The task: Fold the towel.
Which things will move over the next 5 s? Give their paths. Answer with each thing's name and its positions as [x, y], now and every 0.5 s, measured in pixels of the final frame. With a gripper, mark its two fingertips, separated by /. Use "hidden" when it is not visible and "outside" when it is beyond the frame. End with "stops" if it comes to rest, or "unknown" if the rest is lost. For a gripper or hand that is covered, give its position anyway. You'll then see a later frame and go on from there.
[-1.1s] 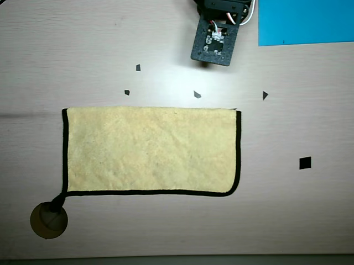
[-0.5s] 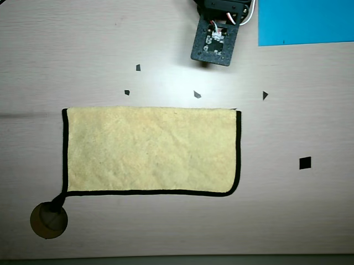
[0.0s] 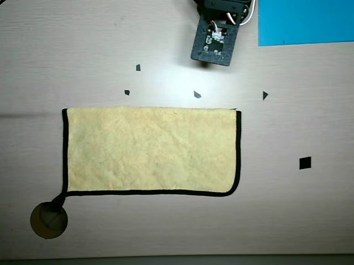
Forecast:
yellow towel with black trim: [152, 151] [152, 151] [152, 151] [152, 151] [152, 151] [152, 151] [151, 151] [151, 151] [150, 150] [148, 147] [172, 150]
gripper: [211, 30]/[211, 30] [211, 30]/[211, 30] [211, 30]/[212, 31] [199, 39]/[199, 39] [149, 70]/[144, 81] [120, 96]/[110, 111] [106, 110]/[96, 126] [98, 116]/[93, 123] [94, 119]/[94, 119] [102, 129]/[102, 129] [143, 143]/[143, 143]

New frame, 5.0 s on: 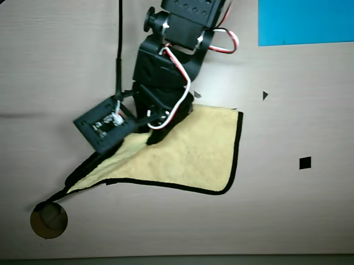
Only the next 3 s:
yellow towel with black trim: [172, 150] [188, 157] [199, 147] [200, 144] stops
gripper: [143, 143]/[143, 143] [196, 141]/[196, 141] [215, 124]/[215, 124] [216, 110]/[229, 120] [224, 101]/[228, 108] [222, 105]/[222, 105] unknown

